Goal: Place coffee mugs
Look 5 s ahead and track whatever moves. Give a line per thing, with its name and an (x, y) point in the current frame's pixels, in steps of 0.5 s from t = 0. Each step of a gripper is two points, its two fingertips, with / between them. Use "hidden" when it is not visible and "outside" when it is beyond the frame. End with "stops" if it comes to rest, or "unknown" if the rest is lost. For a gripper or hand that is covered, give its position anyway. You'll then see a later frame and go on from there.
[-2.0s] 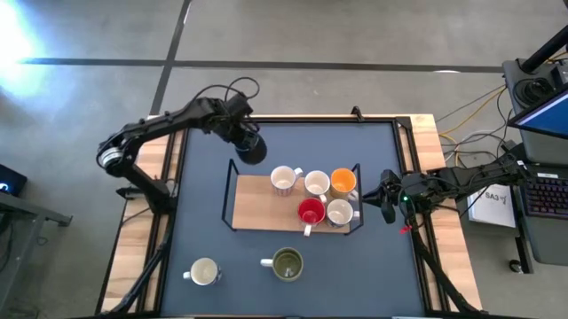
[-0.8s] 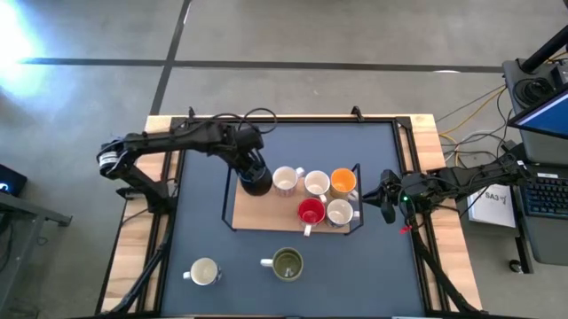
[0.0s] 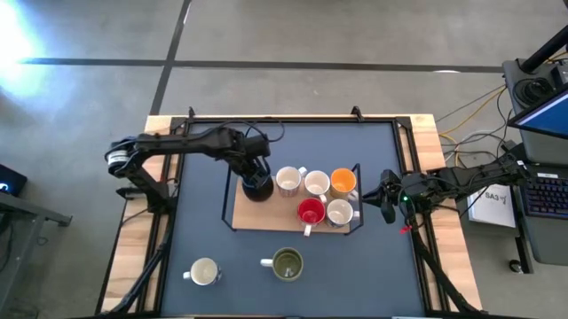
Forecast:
robot's left gripper: (249, 171)/(249, 172) (248, 167)/(248, 167) (248, 170)/(249, 170) (248, 170)/(250, 172) (250, 162)/(253, 165) (251, 163)/(254, 166) (265, 190)/(268, 193) (262, 231)/(260, 236) (273, 255)/(270, 258) (272, 256)/(269, 259) (267, 259)/(264, 263)

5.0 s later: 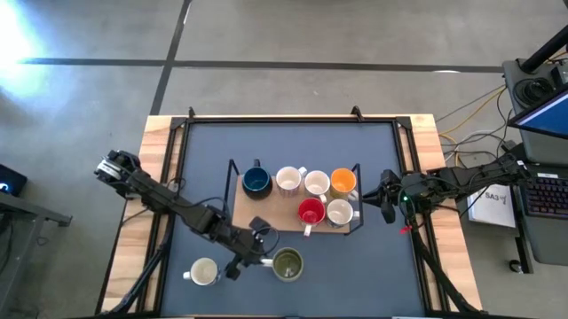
cream mug with green inside: (287, 264) (288, 265) (289, 267) (284, 264) (280, 262) (276, 262) (274, 262) (274, 262) (274, 261) (274, 258) (275, 253)
robot's left gripper: (267, 259)/(264, 263) (267, 261)/(265, 266) (269, 259)/(268, 263) (265, 260)/(265, 263) (252, 258)/(252, 261) (253, 259)/(253, 265) (257, 264)/(253, 272) (265, 254)/(258, 258) stops

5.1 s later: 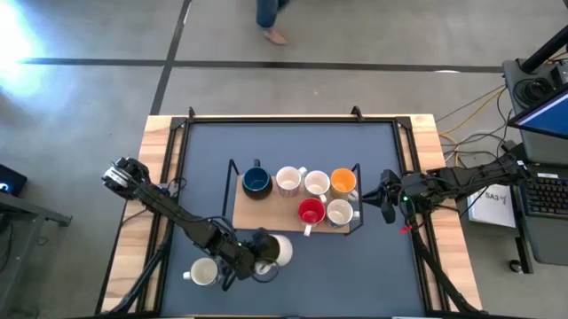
cream mug with green inside: (275, 252) (279, 239) (274, 223) (264, 217) (258, 214) (254, 214) (250, 214) stops
robot's left gripper: (262, 258)/(262, 258) (269, 249)/(269, 249) (267, 232)/(267, 232) (263, 229)/(263, 229) (256, 225)/(256, 225) (253, 227)/(253, 227) (250, 227)/(250, 228) (251, 227)/(252, 228) (253, 221)/(255, 226) (254, 217)/(255, 222) (249, 217)/(251, 222)

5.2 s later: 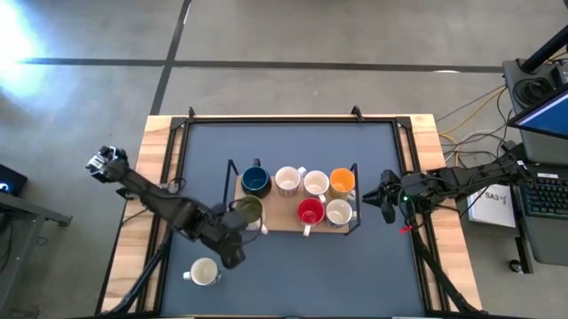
white mug with blue pattern: (205, 272) (205, 272) hidden hidden hidden (242, 262) (240, 262) stops
robot's left gripper: (242, 237)/(244, 241) (217, 268)/(220, 272) (216, 271)/(219, 275) (217, 271)/(221, 275) (224, 277)/(224, 278) (230, 275)/(230, 276) (231, 274)/(230, 274) (232, 273)/(230, 276) (233, 277)/(231, 284) (220, 257)/(225, 260) (224, 255)/(228, 258)

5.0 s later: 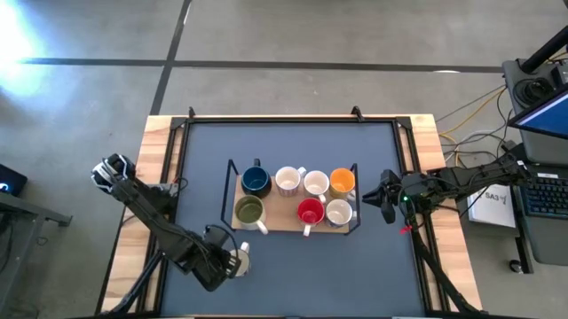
white mug with blue pattern: (237, 262) (237, 263) (236, 263) (232, 261) (237, 259) (235, 253) (234, 250) (234, 250) (239, 257) (257, 257) (277, 248)
robot's left gripper: (224, 255)/(228, 258) (229, 251)/(230, 252) (237, 249)/(237, 249) (233, 247)/(233, 248) (233, 245)/(234, 250) (221, 236)/(224, 240) (213, 251)/(218, 251) (220, 253)/(225, 253) (224, 251)/(224, 252) (243, 253)/(243, 253) (266, 242)/(266, 242)

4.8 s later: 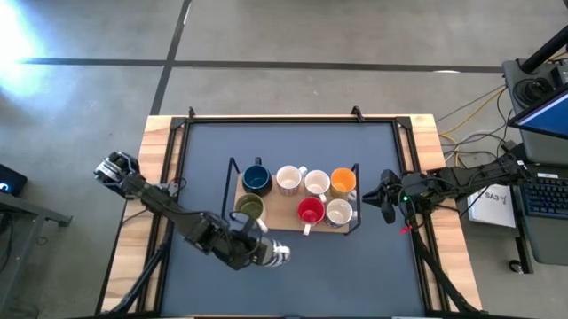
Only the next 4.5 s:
white mug with blue pattern: (272, 253) (284, 239) (284, 224) (281, 220) (281, 220) (281, 220) (280, 220) (279, 220) (282, 218) (283, 216)
robot's left gripper: (260, 246)/(260, 246) (272, 230)/(272, 230) (273, 211)/(273, 211) (273, 205)/(273, 206) (277, 204)/(277, 204) (277, 204)/(277, 205) (278, 202)/(278, 202) stops

